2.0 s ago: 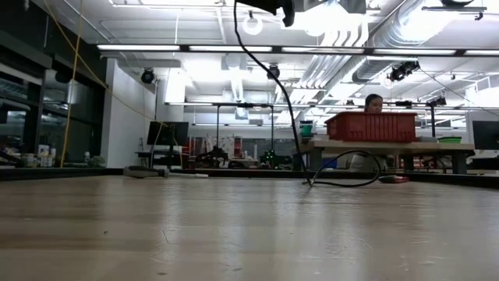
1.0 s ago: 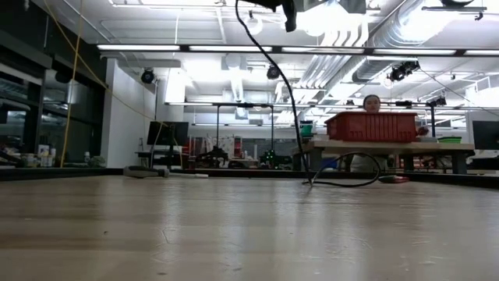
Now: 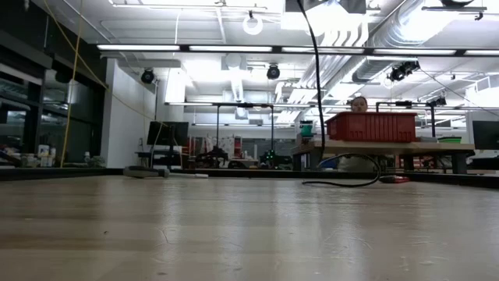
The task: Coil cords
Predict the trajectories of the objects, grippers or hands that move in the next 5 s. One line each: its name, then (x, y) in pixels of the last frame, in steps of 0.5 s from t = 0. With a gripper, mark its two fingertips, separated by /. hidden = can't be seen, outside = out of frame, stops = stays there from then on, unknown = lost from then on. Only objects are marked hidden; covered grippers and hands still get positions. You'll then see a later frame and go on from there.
robot's right gripper: outside outside outside outside outside outside outside outside (270, 7)/(273, 10) outside outside

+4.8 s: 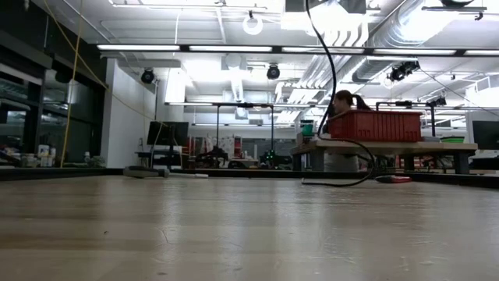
black cord: (323, 123) (311, 120) (299, 117) (295, 115) (296, 113) (299, 116) (300, 116) (302, 115) (302, 114) (302, 114) (308, 113)

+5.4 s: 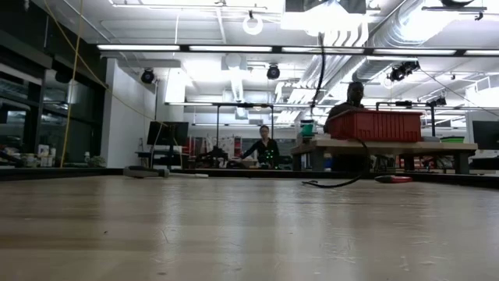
black cord: (313, 112) (284, 119) (256, 125) (239, 128) (241, 125) (250, 119) (268, 108) (313, 96) (291, 97) stops
robot's right gripper: outside outside/(295, 3) (283, 16)/(284, 24) (229, 49)/(235, 53) (221, 55)/(228, 58) (214, 46)/(215, 47) (224, 8)/(224, 8) outside outside outside outside

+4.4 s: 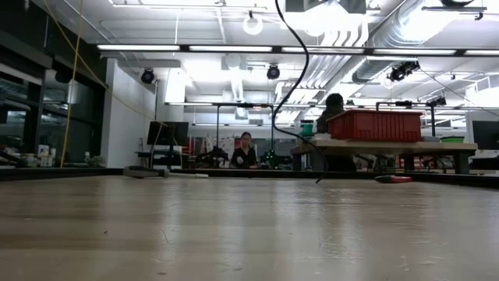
black cord: (287, 96) (287, 95) (288, 94) (288, 94) (246, 97) (191, 104) (191, 100) (196, 95) stops
robot's right gripper: outside outside outside outside outside (281, 8)/(285, 17) (258, 36)/(263, 42) (212, 48)/(219, 55) (221, 43)/(227, 49) (219, 18)/(225, 28) (215, 28)/(221, 38)

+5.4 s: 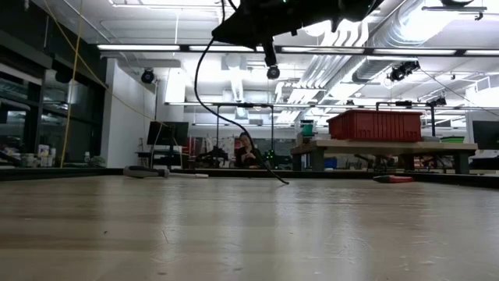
black cord: (196, 95) (239, 99) (251, 94) stops
robot's right gripper: (214, 34)/(215, 36) (235, 2)/(235, 2) outside outside outside outside outside outside outside stops

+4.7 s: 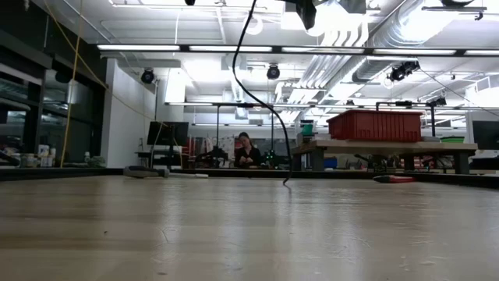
black cord: (251, 94) (251, 94) (251, 94) (251, 94) (251, 94) (252, 94) (258, 94) (277, 94) (295, 87) (323, 89) (224, 108)

